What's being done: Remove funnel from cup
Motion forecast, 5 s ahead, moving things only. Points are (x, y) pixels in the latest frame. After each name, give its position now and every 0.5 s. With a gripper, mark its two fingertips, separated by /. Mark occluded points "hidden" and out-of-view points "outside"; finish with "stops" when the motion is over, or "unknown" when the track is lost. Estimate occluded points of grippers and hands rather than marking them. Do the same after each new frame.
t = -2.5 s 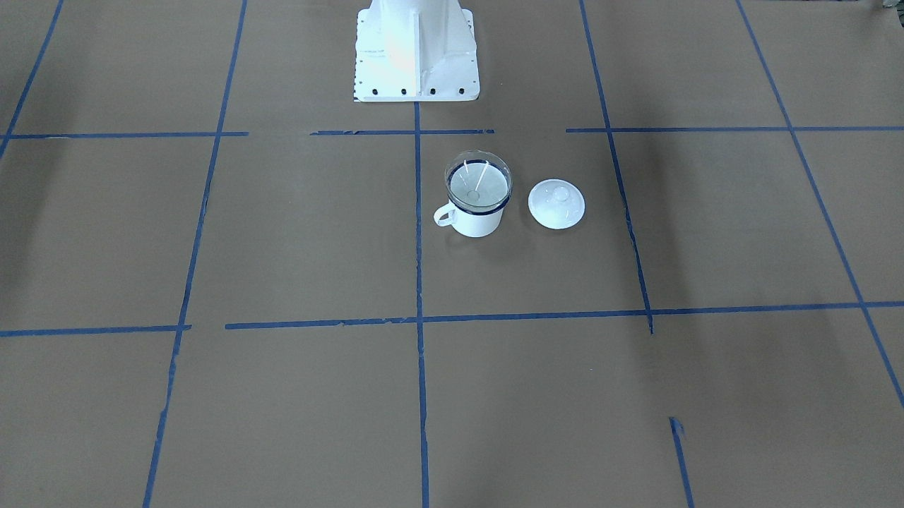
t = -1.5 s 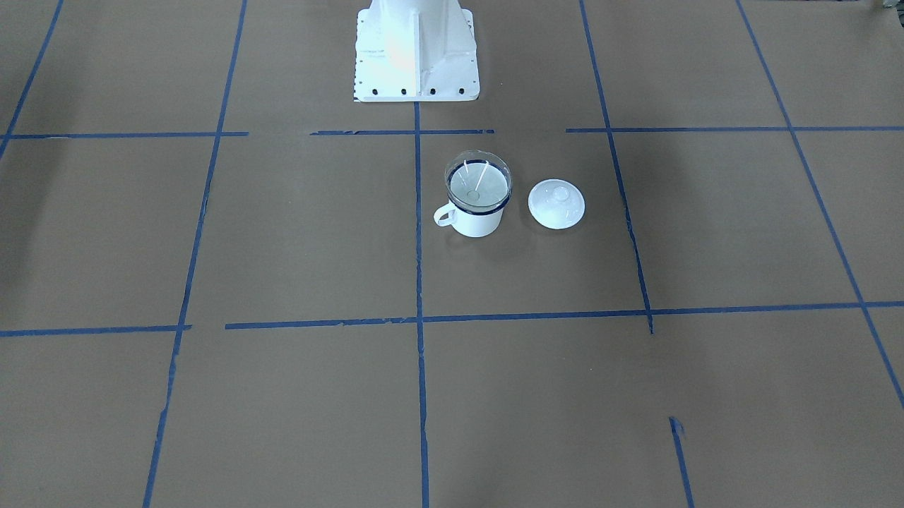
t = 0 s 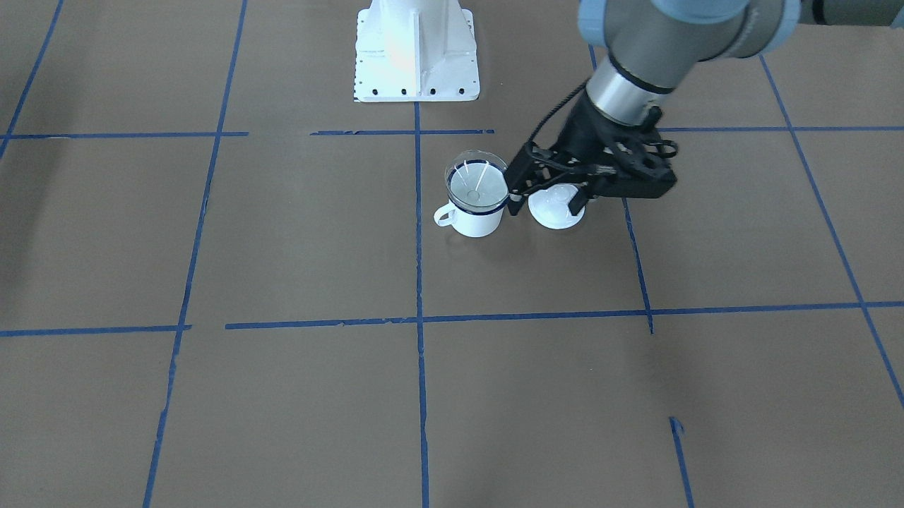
clear plastic funnel: (479, 183) (479, 183) (479, 183) (479, 183) (479, 183) (479, 182) (482, 171) (495, 179) (515, 202) (547, 266) (583, 345)
robot's left gripper: (573, 214)/(517, 213) (501, 188)/(447, 199) (487, 188)/(436, 199) (474, 189)/(432, 197) (459, 192)/(438, 195) (458, 192)/(440, 195) (451, 186)/(449, 186) (457, 148)/(455, 148) (490, 186)/(489, 186) (540, 299)/(539, 300) (597, 396)/(597, 397)

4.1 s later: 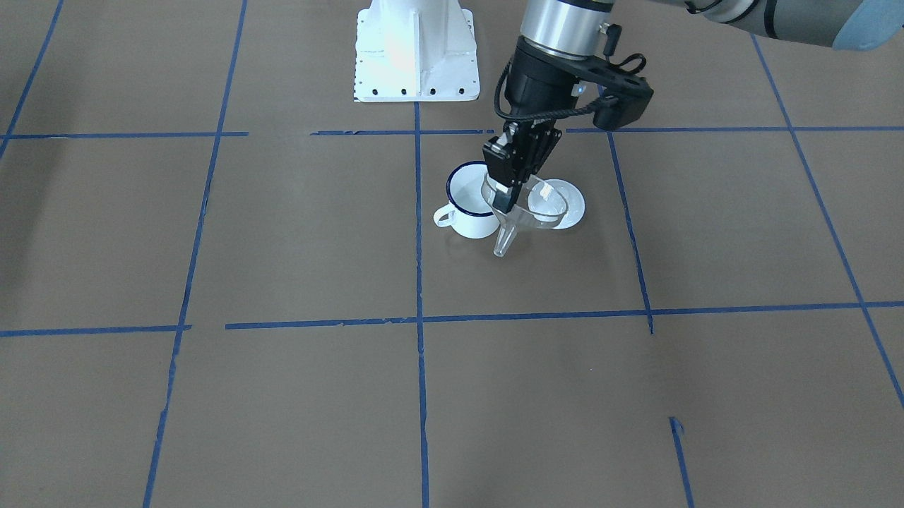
clear plastic funnel: (521, 209) (557, 288) (593, 368) (608, 403) stops
robot's left gripper: (504, 210)/(503, 211) (556, 334)/(555, 336) (610, 407)/(610, 409) (618, 413)/(619, 414) (612, 404)/(612, 406) (607, 386)/(604, 402) (606, 307)/(575, 325) (625, 248)/(575, 249) (602, 212)/(553, 211) (581, 188)/(536, 190) (580, 186)/(535, 188)

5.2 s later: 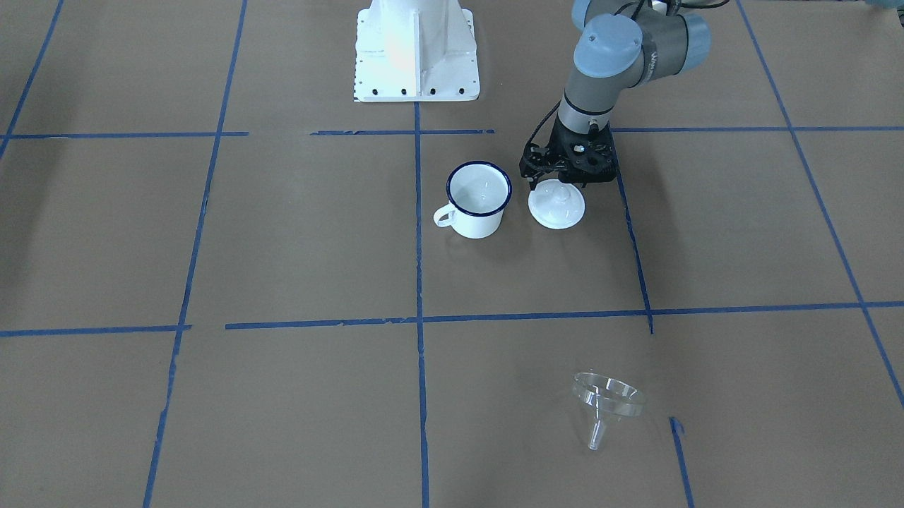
robot's left gripper: (581, 187)/(536, 189) (583, 192)/(540, 195) (593, 199)/(549, 203) (592, 202)/(548, 206) (589, 204)/(545, 208) (586, 204)/(542, 208) (587, 204)/(543, 208) (586, 204)/(544, 208) (579, 204)/(549, 207) stops

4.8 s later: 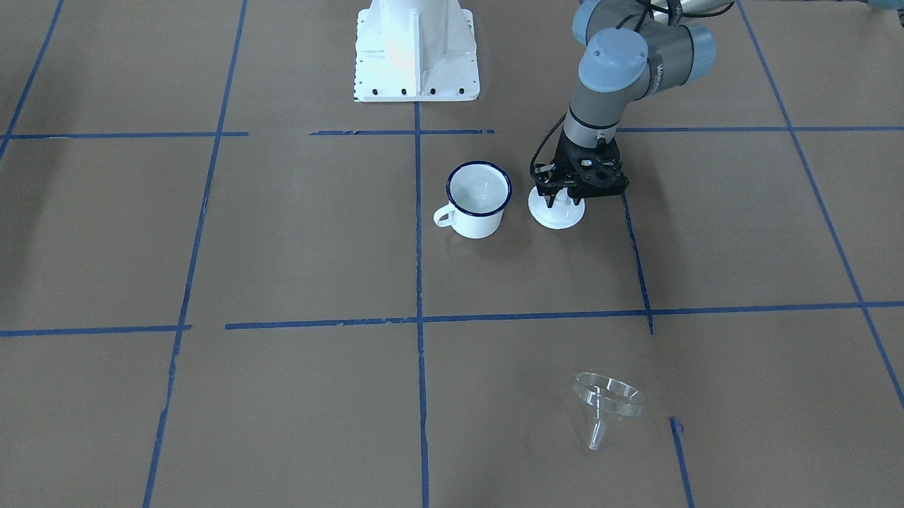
white round lid: (557, 203) (557, 203) (557, 203) (558, 191) (559, 176) (536, 175) (503, 179) (479, 182) stops
robot's left gripper: (578, 203)/(549, 206) (576, 203)/(552, 206) (575, 202)/(551, 204) (571, 202)/(554, 203) (576, 180)/(559, 182) (547, 153)/(528, 155) (504, 170)/(485, 173) (493, 177)/(475, 181) (495, 181)/(477, 186) (495, 182)/(477, 186) (507, 177)/(466, 186)

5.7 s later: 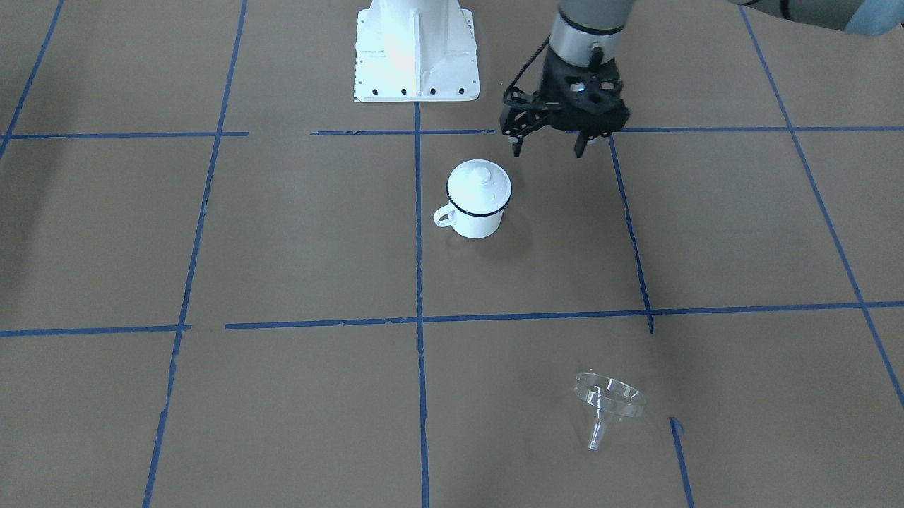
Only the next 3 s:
robot's left gripper: (576, 157)/(520, 156) (764, 170)/(702, 167) outside/(900, 181) outside outside stops

